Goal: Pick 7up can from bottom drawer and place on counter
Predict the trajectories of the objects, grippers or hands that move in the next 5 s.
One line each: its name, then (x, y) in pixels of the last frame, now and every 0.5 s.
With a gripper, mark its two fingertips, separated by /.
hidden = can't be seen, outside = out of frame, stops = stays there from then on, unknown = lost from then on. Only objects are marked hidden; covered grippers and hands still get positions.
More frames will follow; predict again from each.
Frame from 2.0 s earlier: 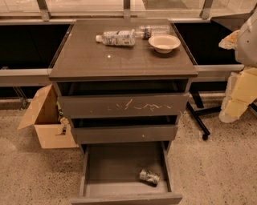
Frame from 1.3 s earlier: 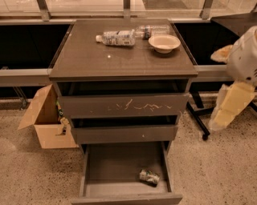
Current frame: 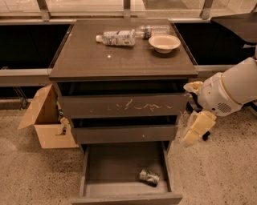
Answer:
robot gripper: (184, 87)/(184, 144) (167, 99)/(170, 153) (158, 108)/(163, 159) (154, 116)/(159, 164) (149, 125)/(155, 169) (148, 134)/(155, 176) (147, 144)/(156, 183) (145, 148)/(152, 185) (142, 151)/(149, 187) (142, 155)/(147, 189) (145, 158)/(151, 193)

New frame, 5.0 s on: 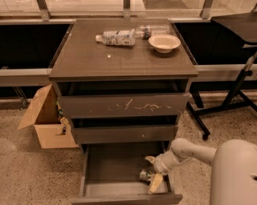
silver and green 7up can: (149, 177) (149, 177) (149, 177) (149, 177) (149, 177) (149, 176) (149, 176) (146, 172) (145, 167) (143, 165) (140, 163)
robot gripper: (145, 158)/(151, 193) (149, 159)/(153, 193) (150, 158)/(154, 191) (150, 158)/(154, 189) (150, 159)/(153, 188) (149, 161)/(152, 187) (147, 168)/(149, 184) (146, 166)/(147, 179) (145, 160)/(147, 174) (142, 158)/(145, 172) (139, 156)/(143, 171)

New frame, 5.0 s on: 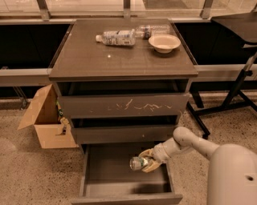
silver and green 7up can: (140, 163) (137, 164) (136, 164) (134, 161) (131, 159) (130, 157) (130, 155) (128, 151) (128, 145) (128, 138) (130, 127)
robot gripper: (139, 156)/(143, 171) (135, 156)/(141, 172) (133, 156)/(140, 172) (131, 153)/(138, 169) (129, 149)/(137, 167) (127, 147)/(136, 165) (126, 145)/(136, 163) (125, 141)/(136, 159) (124, 135)/(136, 154) (124, 127)/(137, 146) (124, 115)/(139, 135)

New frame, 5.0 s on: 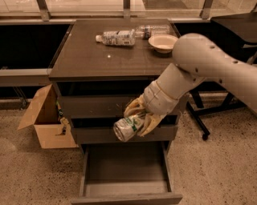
silver and green 7up can: (130, 127) (133, 110) (134, 100) (134, 88) (135, 67) (136, 55) (137, 49) (132, 49) (125, 49) (123, 51) (122, 53)
robot gripper: (124, 115)/(139, 135) (127, 99)/(142, 119) (128, 88)/(143, 109) (129, 76)/(144, 98) (131, 56)/(143, 77) (132, 42)/(144, 64) (134, 36)/(146, 60) (129, 37)/(140, 60) (124, 38)/(131, 59) (122, 42)/(128, 61) (121, 45)/(125, 63)

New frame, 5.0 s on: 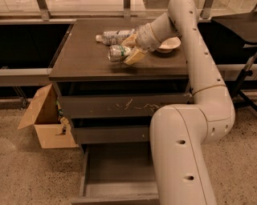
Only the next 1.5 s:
silver and green 7up can: (122, 53) (123, 57) (125, 60) (125, 60)
robot gripper: (121, 45)/(125, 63) (121, 45)/(126, 66) (124, 36)/(131, 69) (127, 28)/(135, 69)

